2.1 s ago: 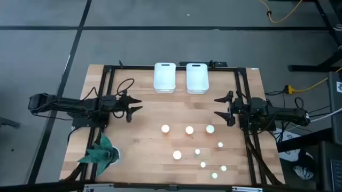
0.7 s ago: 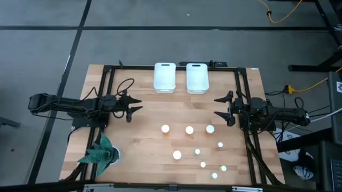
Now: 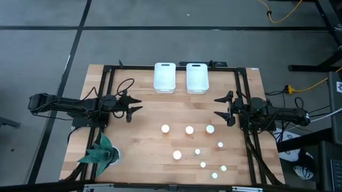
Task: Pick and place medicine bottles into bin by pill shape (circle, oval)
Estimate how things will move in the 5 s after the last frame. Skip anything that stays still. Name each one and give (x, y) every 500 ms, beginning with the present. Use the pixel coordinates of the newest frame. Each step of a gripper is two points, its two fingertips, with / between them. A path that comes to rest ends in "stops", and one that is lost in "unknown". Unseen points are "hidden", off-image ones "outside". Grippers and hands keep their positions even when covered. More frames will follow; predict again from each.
robot's right gripper: (214, 111)/(214, 101) (214, 107)/(215, 98) (218, 105)/(216, 98) (223, 102)/(221, 93) (220, 113)/(223, 105) (219, 115)/(223, 107) (219, 117)/(221, 106) stops

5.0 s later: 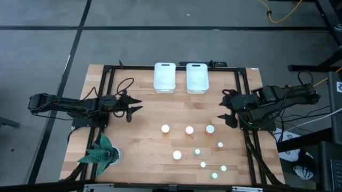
robot's left gripper: (142, 102)/(143, 107) (143, 100)/(144, 104) (147, 101)/(148, 106) (156, 119)/(156, 126) (154, 121)/(154, 129) (152, 120)/(152, 130) (151, 124)/(152, 133) (156, 130)/(156, 139) (156, 130)/(157, 139) (156, 130)/(157, 139) (157, 128)/(159, 137)

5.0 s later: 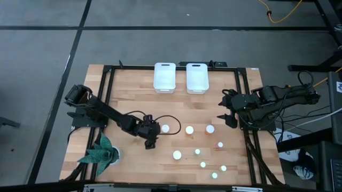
orange pill bottle with white cap: (165, 130) (165, 130) (165, 130) (165, 130) (165, 130) (166, 131) (169, 118) (168, 83) (167, 73) stops
robot's left gripper: (157, 128)/(158, 137) (157, 127)/(158, 136) (156, 126)/(158, 137) (163, 123)/(165, 134) (166, 124)/(168, 135) (167, 126)/(168, 134) (169, 117)/(171, 123) (169, 75)/(173, 80) (163, 70)/(167, 73) (166, 72)/(169, 76) (164, 71)/(169, 77)

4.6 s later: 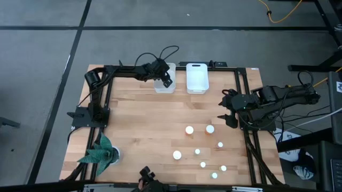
orange pill bottle with white cap: (177, 155) (177, 155) (177, 155) (177, 155) (177, 155) (177, 155) (177, 155) (177, 155) (176, 146) (173, 123) (171, 99)
robot's left gripper: (166, 73)/(169, 77) (165, 71)/(170, 76) (174, 75)/(178, 82) (170, 101)/(170, 110) (171, 118)/(171, 126) (170, 140)/(167, 149) (174, 146)/(171, 155) (178, 150)/(174, 159) (181, 151)/(178, 160) (181, 152)/(178, 158) (175, 115)/(174, 122)

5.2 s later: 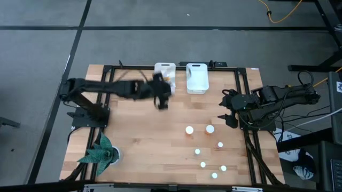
orange pill bottle with white cap: (170, 90) (165, 69) (165, 74) (163, 74) (161, 74) (162, 75) (162, 78) hidden hidden (161, 80) (161, 80)
robot's left gripper: (172, 86)/(173, 93) (164, 71)/(167, 76) (164, 79)/(166, 84) (162, 79)/(165, 83) (162, 74)/(165, 79) (161, 77)/(164, 83) (161, 74)/(165, 81) (169, 75)/(173, 83) (178, 104)/(179, 113) (178, 115)/(180, 124) (185, 121)/(186, 130)

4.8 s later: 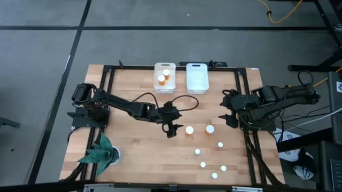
orange pill bottle with white cap: (189, 131) (189, 131) (189, 131) (189, 131) (190, 132) (190, 131) (191, 130) (191, 129) (191, 128) (190, 120) (184, 90)
robot's left gripper: (181, 117)/(183, 126) (185, 122)/(185, 131) (181, 130)/(181, 140) (183, 129)/(183, 138) (188, 127)/(187, 135) (189, 124)/(188, 133) (189, 125)/(188, 133) (193, 124)/(192, 133) (193, 124)/(192, 131) (194, 122)/(194, 128) (186, 85)/(187, 92)

